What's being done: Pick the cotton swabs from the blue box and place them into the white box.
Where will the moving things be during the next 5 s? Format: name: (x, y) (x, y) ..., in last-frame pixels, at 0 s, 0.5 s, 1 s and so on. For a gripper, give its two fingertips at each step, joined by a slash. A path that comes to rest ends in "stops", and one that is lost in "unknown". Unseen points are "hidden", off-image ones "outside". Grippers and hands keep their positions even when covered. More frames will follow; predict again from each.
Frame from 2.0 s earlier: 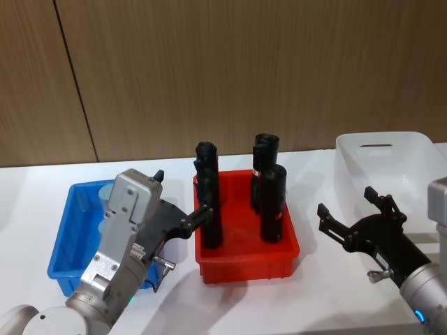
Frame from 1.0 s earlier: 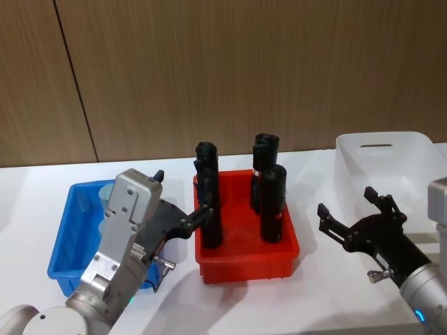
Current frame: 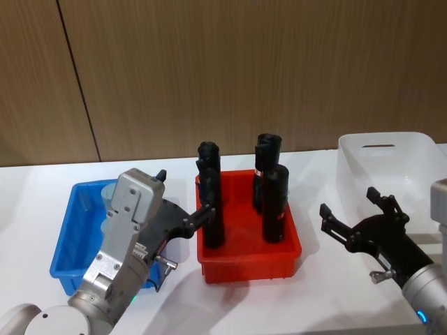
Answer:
cotton swab jar with blue lid: (116, 241) (116, 241) (116, 241) (116, 241) (116, 241) (116, 241) (116, 241) (116, 241) (115, 240) (116, 237) (122, 219)
robot's left gripper: (160, 178)/(206, 199) (151, 175)/(197, 194) (112, 180)/(157, 191) (91, 185)/(135, 190) (90, 192)/(131, 196) (92, 205)/(131, 208) (97, 216)/(135, 220) (97, 225)/(135, 229) (92, 227)/(125, 231) (97, 225)/(122, 229) (101, 210)/(126, 214)

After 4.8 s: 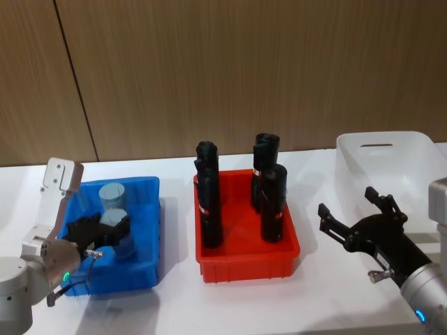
cotton swab jar with blue lid: (119, 234) (128, 198) (151, 174) (176, 158) (202, 154) (225, 155) (246, 156) (258, 157) stops
robot's left gripper: (99, 220)/(124, 224) (108, 183)/(133, 190) (131, 152)/(157, 163) (157, 139)/(182, 152) (182, 133)/(204, 147) (206, 133)/(226, 148) (230, 132)/(247, 149) (240, 132)/(256, 149) (243, 132)/(259, 148) stops
robot's right gripper: (321, 206)/(366, 190) (321, 206)/(366, 190) (321, 206)/(366, 190) (321, 206)/(366, 190) (321, 206)/(366, 190) (321, 206)/(366, 190) (321, 206)/(366, 190) (319, 207)/(363, 189) (303, 203)/(345, 180) (286, 197)/(325, 170) (270, 192)/(307, 164)

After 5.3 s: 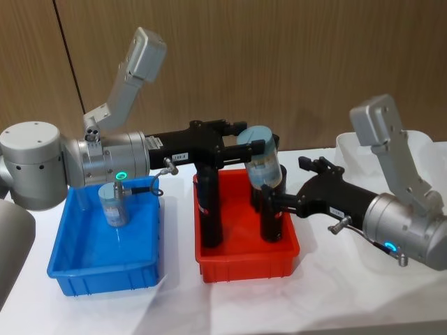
cotton swab jar with blue lid: (260, 158) (262, 157) (259, 157) (255, 157) (252, 157) (259, 159) (279, 167) (329, 163) (377, 154) (396, 159) (406, 167)
robot's right gripper: (263, 188)/(299, 160) (251, 184)/(286, 156) (245, 178)/(278, 151) (245, 172)/(266, 154) (241, 169)/(262, 151) (243, 170)/(265, 152) (270, 179)/(292, 163) (317, 173)/(340, 161) (362, 161)/(387, 152) (385, 165)/(410, 157) (392, 174)/(416, 168)

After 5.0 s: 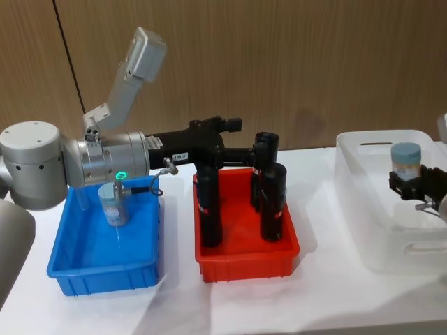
cotton swab jar with blue lid: (406, 167) (420, 216) (425, 216) (428, 216) (426, 217) stops
robot's left gripper: (239, 127)/(263, 153) (239, 127)/(263, 153) (239, 127)/(263, 153) (239, 127)/(263, 153) (232, 135)/(259, 162) (218, 148)/(249, 174) (203, 158)/(238, 184) (187, 166)/(226, 191) (169, 175)/(213, 197) (161, 178)/(206, 199) (160, 178)/(206, 199)
robot's right gripper: (392, 174)/(416, 168) (388, 178)/(423, 169) (387, 176)/(425, 167) (388, 175)/(425, 167) (379, 179)/(417, 169) (362, 186)/(401, 174) (344, 195)/(384, 181) (327, 204)/(370, 188) (321, 206)/(366, 190) stops

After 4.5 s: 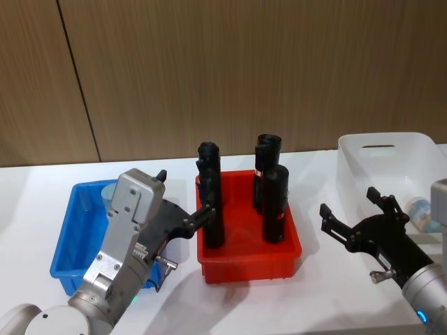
robot's right gripper: (322, 206)/(366, 190) (321, 206)/(366, 190) (314, 206)/(355, 189) (298, 198)/(334, 180) (282, 188)/(314, 170) (271, 182)/(300, 164) (264, 181)/(292, 164) (262, 181)/(289, 163) (263, 179)/(290, 162) (262, 180)/(289, 163) (260, 180)/(287, 164)

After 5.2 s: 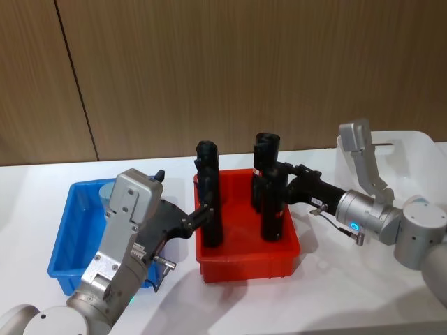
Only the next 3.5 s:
black roll of garbage bags: (273, 202) (277, 185) (281, 168) (303, 145) (344, 127) (378, 135) (387, 167) (397, 200)
robot's right gripper: (261, 179)/(284, 165) (265, 173)/(279, 164) (268, 149)/(283, 141) (293, 116)/(310, 106) (337, 98)/(357, 89) (387, 100)/(409, 93) (404, 117)/(433, 109) (404, 122)/(445, 112)

